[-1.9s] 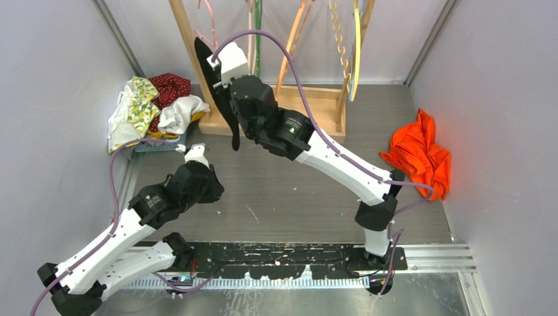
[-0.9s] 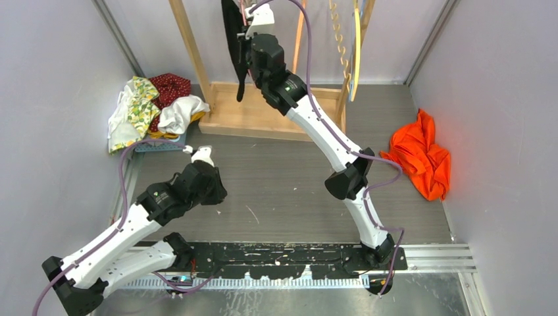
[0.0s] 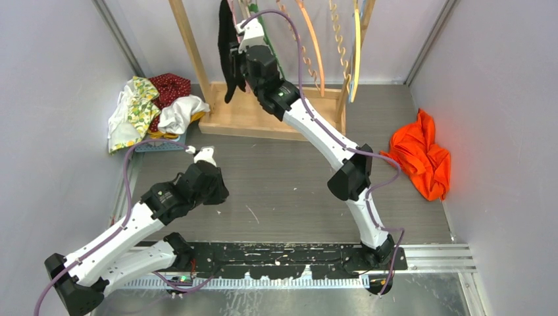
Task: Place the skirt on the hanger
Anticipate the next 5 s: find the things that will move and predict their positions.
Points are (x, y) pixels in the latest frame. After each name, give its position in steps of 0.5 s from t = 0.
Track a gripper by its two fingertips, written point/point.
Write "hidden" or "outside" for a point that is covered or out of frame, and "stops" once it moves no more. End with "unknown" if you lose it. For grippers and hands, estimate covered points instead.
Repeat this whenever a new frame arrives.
black skirt: (230, 51) (238, 65) (242, 66) (244, 63) (244, 64) (246, 64) (245, 65) (243, 66) (242, 68) stops
pink wire hanger: (241, 44) (244, 45) (244, 45) (240, 45) (235, 46) (232, 46) stops
green hanger: (269, 42) (270, 41) (271, 41) (266, 44) (263, 45) stops
orange hanger: (309, 42) (310, 41) (309, 40) (308, 41) (307, 42) (304, 42) (301, 42) (300, 42) (299, 43) stops
robot's left gripper: (224, 192)/(227, 192) (224, 190)/(228, 190) (230, 136)/(240, 135) (230, 115)/(240, 116) (221, 105)/(232, 106) (220, 99)/(230, 100) (228, 93)/(228, 93) (226, 104)/(227, 104) (227, 107)/(228, 107) (228, 111)/(228, 111) (218, 104)/(228, 104)
robot's right gripper: (228, 57)/(237, 55) (242, 84)/(255, 79) (266, 100)/(280, 95) (282, 117)/(295, 112) (285, 121)/(298, 116) (283, 125)/(295, 120) (283, 127)/(295, 121) stops

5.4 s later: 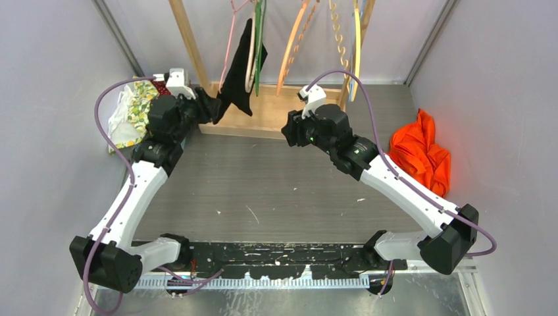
lemon-print skirt: (132, 112) (132, 112) (132, 112) (132, 112) (132, 112) (132, 112) (132, 112) (133, 112) (134, 112) (136, 113) (150, 129)
robot's left gripper: (208, 100)/(219, 100) (175, 121)/(196, 115) (143, 130)/(161, 118) (128, 142)/(144, 130) (136, 144)/(141, 139) (146, 146)/(146, 146) (142, 141)/(147, 136) (136, 147)/(147, 132) (136, 142)/(148, 121) (139, 126)/(140, 125) (168, 138)/(168, 137)
robot's right gripper: (283, 129)/(295, 125) (280, 137)/(292, 132) (274, 156)/(285, 152) (270, 164)/(280, 160) (268, 165)/(277, 161) (268, 166)/(277, 163) (266, 168)/(275, 165) (261, 171)/(270, 168) (261, 173)/(270, 169) (261, 174)/(270, 170) (267, 175)/(276, 171)

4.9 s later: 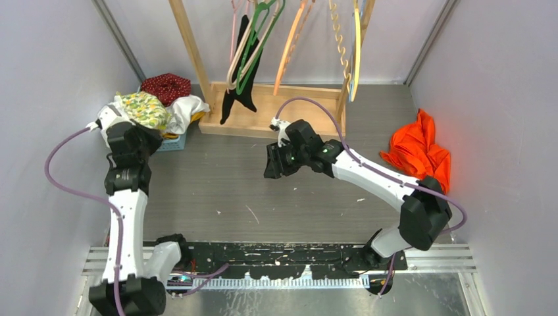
lemon-print skirt: (139, 117) (185, 169) (226, 215) (232, 218) (233, 217) (244, 216) (256, 216) (266, 215) (266, 212) stops
robot's left gripper: (157, 131)/(157, 131) (217, 168)/(217, 167) (286, 209)/(289, 210) (250, 194)/(267, 197) (212, 203)/(232, 200) (209, 203)/(228, 198) (228, 200)/(244, 198) (255, 189)/(272, 191) (262, 197)/(278, 201) (255, 206)/(272, 209) (271, 231)/(288, 238)
robot's right gripper: (265, 176)/(274, 172) (277, 173)/(286, 169) (291, 175)/(303, 172) (284, 174)/(296, 172) (239, 172)/(253, 169) (242, 183)/(243, 182) (288, 198)/(289, 197) (283, 180)/(295, 177) (309, 180)/(323, 182) stops

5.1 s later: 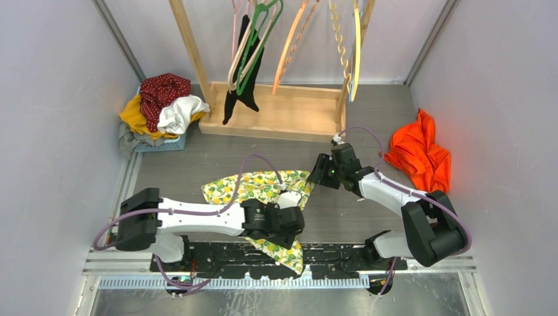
lemon-print skirt: (266, 210) (266, 210) (266, 210) (265, 210) (262, 205) (268, 186) (275, 173) (279, 168) (275, 175) (272, 181) (272, 186)
robot's left gripper: (273, 233)/(290, 240) (278, 236)/(279, 236) (273, 234)/(287, 239) (292, 243)/(299, 246) (271, 223)/(271, 223) (242, 188)/(242, 188) (201, 133)/(201, 133) (199, 142)/(200, 142) (205, 140)/(205, 140) (234, 203)/(234, 204) (236, 213)/(246, 216)
robot's right gripper: (308, 179)/(320, 182) (307, 184)/(318, 187) (305, 184)/(315, 186) (303, 184)/(312, 185) (309, 184)/(309, 184) (314, 157)/(314, 157) (333, 113)/(333, 113) (329, 116)/(329, 116) (313, 122)/(313, 121) (322, 166)/(328, 166) (316, 195)/(323, 196)

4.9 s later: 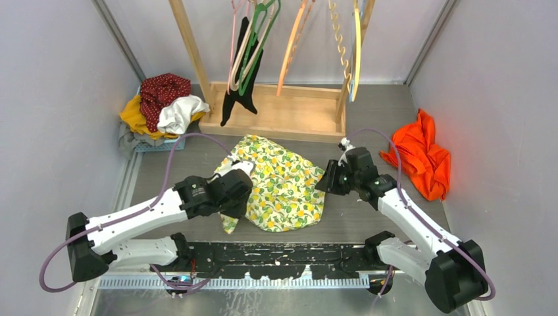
robot's left gripper: (239, 209)/(245, 211) (221, 220)/(237, 223) (218, 191)/(234, 189) (225, 191)/(239, 189) (231, 192)/(237, 191) (230, 187)/(232, 187) (228, 191)/(233, 190) (226, 194)/(232, 193) (224, 191)/(230, 190) (229, 191)/(229, 191) (228, 171)/(228, 171)
robot's right gripper: (315, 187)/(322, 188) (312, 208)/(323, 211) (313, 205)/(324, 209) (312, 203)/(323, 206) (312, 202)/(322, 205) (315, 201)/(318, 202) (315, 198)/(317, 198) (316, 198)/(317, 199) (316, 198)/(317, 199) (316, 198)/(317, 199) (317, 190)/(319, 190)

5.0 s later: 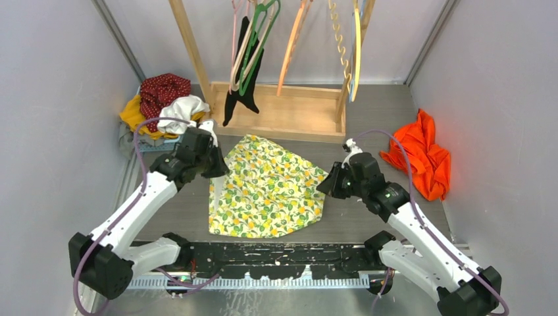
lemon-print skirt: (263, 191) (259, 190) (253, 190) (252, 189) (252, 189) (252, 189) (254, 189) (255, 185) stops
robot's left gripper: (227, 170)/(228, 170) (217, 152)/(217, 152) (215, 189)/(219, 189) (224, 188)/(234, 185) (228, 191)/(237, 185) (230, 196)/(236, 191) (233, 191)/(233, 191) (229, 178)/(229, 178) stops
robot's right gripper: (317, 188)/(319, 188) (318, 173)/(321, 173) (303, 214)/(314, 212) (291, 199)/(304, 192) (295, 204)/(306, 197) (294, 208)/(305, 202) (299, 206)/(300, 205) (301, 202)/(302, 202) (292, 212)/(303, 207) (294, 211)/(295, 211) (294, 201)/(294, 201)

